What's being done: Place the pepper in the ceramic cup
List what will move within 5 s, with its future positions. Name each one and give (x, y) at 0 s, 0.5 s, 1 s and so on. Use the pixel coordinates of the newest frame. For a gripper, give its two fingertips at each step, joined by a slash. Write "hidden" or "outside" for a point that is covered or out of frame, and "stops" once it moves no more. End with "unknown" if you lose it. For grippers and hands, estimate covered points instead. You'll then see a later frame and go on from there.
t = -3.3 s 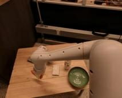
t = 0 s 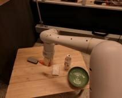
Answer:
red pepper: (45, 63) (44, 63) (43, 62) (45, 63) (46, 58) (46, 53) (45, 49) (46, 50) (47, 51) (48, 51) (48, 51)
robot's right gripper: (49, 64)/(48, 65) (48, 63)/(46, 64) (50, 62)/(45, 66) (50, 63)/(49, 64) (51, 61)/(51, 61) (48, 50)/(48, 50) (50, 50)/(50, 51) (50, 52)/(50, 52) (52, 53)/(52, 53) (52, 52)/(52, 53) (54, 49)/(51, 54)

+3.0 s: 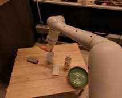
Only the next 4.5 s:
red pepper: (45, 49) (46, 50) (47, 51) (48, 51) (48, 51) (49, 52) (50, 53) stops
robot's right gripper: (50, 50)/(50, 51) (50, 52)/(50, 52) (52, 53)/(52, 53) (52, 52)/(52, 53) (54, 49)/(51, 54) (54, 50)/(52, 55) (54, 52)/(53, 53) (55, 51)/(52, 55) (56, 48)/(51, 57) (56, 47)/(51, 57)

